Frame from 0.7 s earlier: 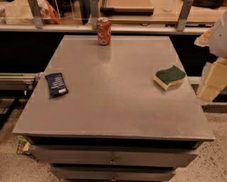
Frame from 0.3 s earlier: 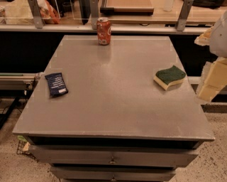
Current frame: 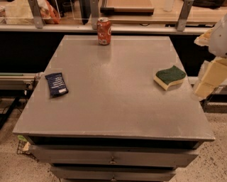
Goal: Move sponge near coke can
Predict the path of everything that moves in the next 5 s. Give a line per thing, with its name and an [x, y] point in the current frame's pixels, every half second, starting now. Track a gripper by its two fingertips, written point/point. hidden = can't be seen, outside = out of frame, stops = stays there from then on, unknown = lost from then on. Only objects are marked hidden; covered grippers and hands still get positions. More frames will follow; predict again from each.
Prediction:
green and yellow sponge: [170, 77] [170, 77] [170, 77] [170, 77] [170, 77] [170, 77] [169, 75] [169, 61] [166, 57] [157, 56] [142, 50]
robot gripper with yellow fingers: [195, 97]/[195, 42] [179, 89]/[188, 50] [169, 85]/[180, 58] [163, 83]/[172, 65] [156, 81]/[164, 71] [156, 82]/[163, 74] [157, 79]/[162, 73] [158, 66]/[162, 60] [155, 62]/[159, 56] [147, 60]/[151, 54] [132, 53]/[136, 48]

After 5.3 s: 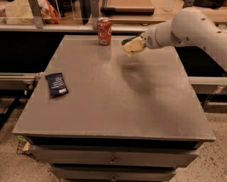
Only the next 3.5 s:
green and yellow sponge: [132, 46] [123, 43] [112, 43] [112, 43] [113, 41] [116, 46] stops
robot gripper with yellow fingers: [123, 49]/[126, 44] [113, 45]/[117, 41] [103, 45]/[106, 41] [102, 44]/[106, 40] [103, 43]/[106, 39] [102, 45]/[109, 40] [110, 45]/[116, 40] [117, 44]/[123, 39]

